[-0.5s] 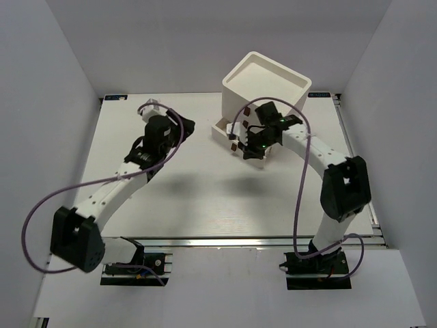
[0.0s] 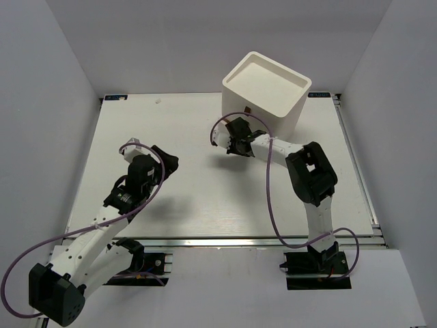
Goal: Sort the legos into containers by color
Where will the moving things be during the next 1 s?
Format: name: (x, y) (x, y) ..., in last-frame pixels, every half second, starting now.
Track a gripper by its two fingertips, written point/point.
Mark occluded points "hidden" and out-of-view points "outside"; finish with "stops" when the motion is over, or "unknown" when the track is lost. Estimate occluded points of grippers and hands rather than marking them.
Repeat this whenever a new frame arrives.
robot's left gripper: (162, 169)/(176, 158) (162, 169)/(177, 158) (171, 160)/(188, 154)
robot's right gripper: (247, 147)/(247, 147) (249, 144)/(249, 144) (222, 138)/(234, 121)

